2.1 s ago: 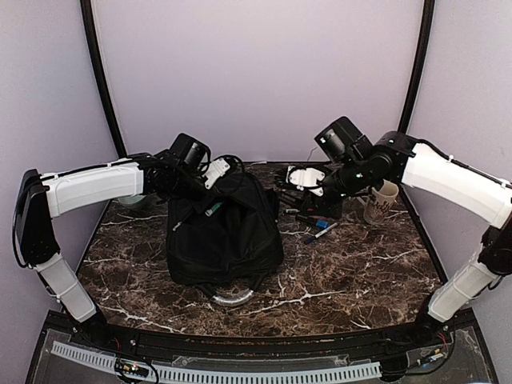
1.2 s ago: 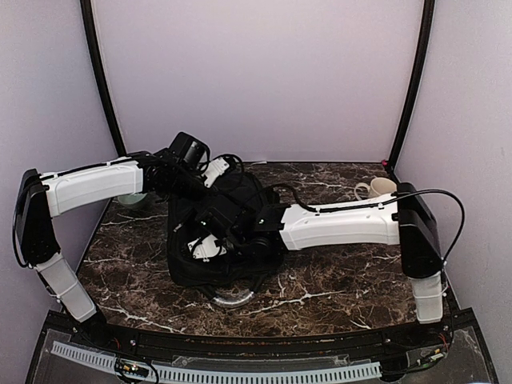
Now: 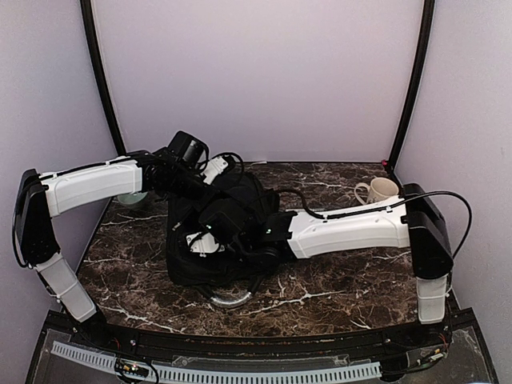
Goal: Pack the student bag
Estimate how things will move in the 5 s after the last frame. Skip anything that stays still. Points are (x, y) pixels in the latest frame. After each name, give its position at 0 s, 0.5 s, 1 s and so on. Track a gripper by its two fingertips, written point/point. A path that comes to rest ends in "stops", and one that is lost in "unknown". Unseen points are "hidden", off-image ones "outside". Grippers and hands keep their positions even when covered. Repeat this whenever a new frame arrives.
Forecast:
white marker with blue cap: hidden hidden (321, 233) (321, 233) (321, 233) (321, 233) (322, 237) (325, 251) stops
right gripper: (210, 226)/(217, 234) (226, 255)/(232, 266) (300, 204)/(304, 214) (316, 215)/(323, 221) (317, 221)/(327, 226) (321, 224)/(330, 229) (323, 234)/(332, 239) (328, 249)/(330, 260) (328, 251)/(330, 260) (326, 252)/(328, 259) (326, 251)/(326, 256)

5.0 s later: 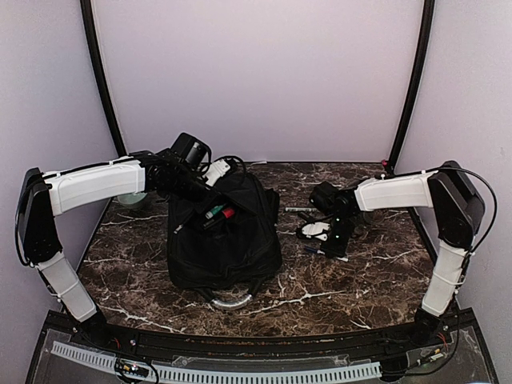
white marker with blue cap: (326, 254) (314, 227) (267, 202) hidden hidden hidden hidden hidden (224, 220) stops
right gripper: (326, 252)/(326, 258) (318, 227)/(316, 232) (274, 202)/(271, 208) (238, 230)/(239, 235) (219, 229)/(221, 235) (219, 223)/(221, 228) (219, 218)/(222, 224) (215, 224)/(221, 233) (244, 262)/(250, 273) (294, 236)/(301, 245) (334, 238)/(344, 244)

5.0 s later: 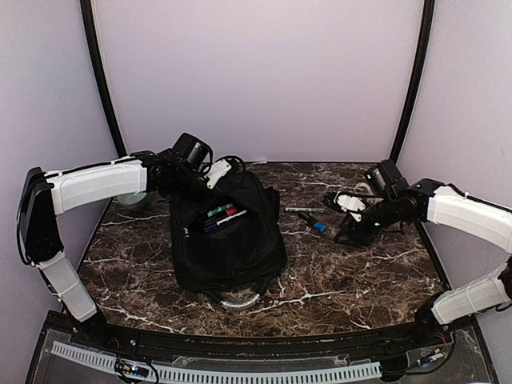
white marker with green tip: (305, 210) (305, 210) (305, 210) (305, 210) (305, 210) (305, 210) (304, 210) (304, 210) (303, 207) (297, 188) (261, 224)
right gripper: (334, 238)/(345, 244) (339, 235)/(349, 241) (329, 218)/(339, 223) (310, 200)/(320, 203) (305, 205)/(314, 209) (306, 210)/(314, 214) (301, 210)/(308, 214) (301, 210)/(307, 213) (303, 208)/(307, 210) (302, 188)/(300, 193) (268, 221)/(266, 227)

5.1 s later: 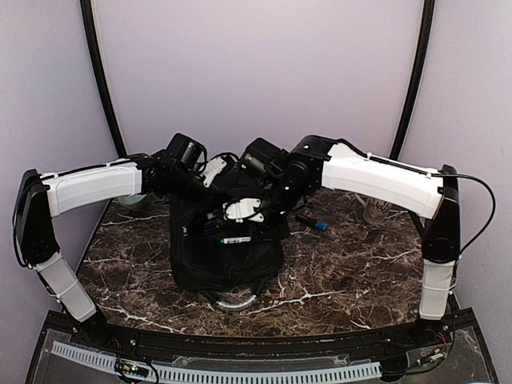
black backpack: (226, 233) (226, 233) (225, 233) (224, 234) (223, 234) (226, 235) (229, 237) (232, 240) stops
right gripper: (255, 235)/(254, 241) (231, 231)/(232, 237) (221, 229)/(222, 235) (218, 226)/(219, 231) (216, 221)/(218, 226) (217, 219)/(218, 224) (221, 221)/(222, 225) (225, 222)/(227, 227) (224, 224)/(227, 232) (225, 228)/(230, 237) (221, 238)/(226, 247)

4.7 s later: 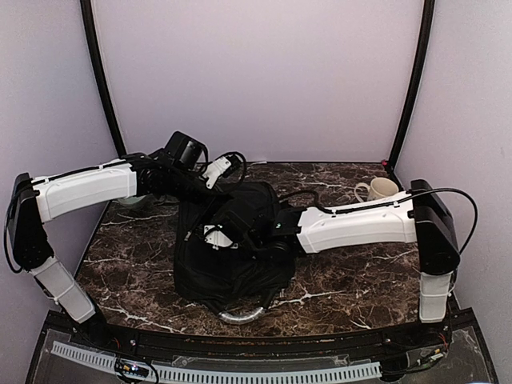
black highlighter with blue cap: hidden hidden (311, 222) (311, 222) (311, 222) (311, 222) (312, 221) (313, 221) (318, 172) (272, 212) (226, 240)
right gripper: (224, 228)/(229, 237) (218, 245)/(223, 255) (259, 244)/(268, 254) (284, 229)/(293, 236) (308, 213)/(317, 218) (305, 216)/(315, 222) (305, 219)/(313, 225) (309, 220)/(310, 224) (318, 172)/(314, 178) (273, 210)/(269, 216) (230, 238)/(230, 244)

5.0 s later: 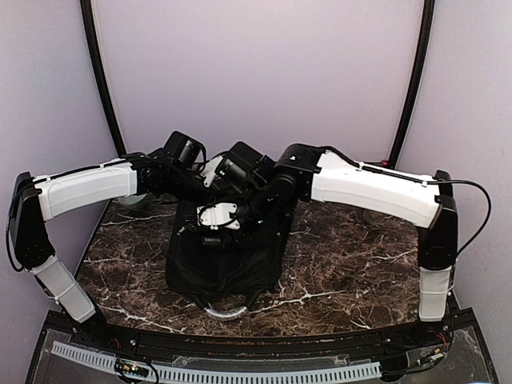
black backpack: (226, 238) (226, 238) (227, 239) (232, 241) (250, 240) (257, 240) (258, 240) (258, 240) (261, 238) (264, 238) (266, 238)
white marker with blue cap: hidden hidden hidden (234, 226) (260, 234) (269, 236) hidden hidden hidden hidden hidden
white marker with green tip: hidden hidden hidden (235, 230) (260, 238) (270, 239) hidden hidden hidden hidden hidden
left gripper: (214, 196)/(212, 199) (214, 196)/(212, 199) (214, 197)/(212, 200) (225, 203)/(215, 214) (233, 206)/(218, 216) (212, 216)/(206, 232) (216, 234)/(211, 249) (230, 254)/(224, 265) (237, 261)/(234, 267) (243, 260)/(242, 264) (246, 259)/(244, 263)
right gripper: (230, 238)/(229, 245) (222, 231)/(223, 238) (219, 225)/(221, 231) (239, 242)/(244, 251) (276, 242)/(281, 250) (303, 248)/(310, 255) (292, 248)/(300, 255) (271, 245)/(278, 251) (266, 241)/(270, 245) (264, 251)/(267, 255) (261, 259)/(265, 263)

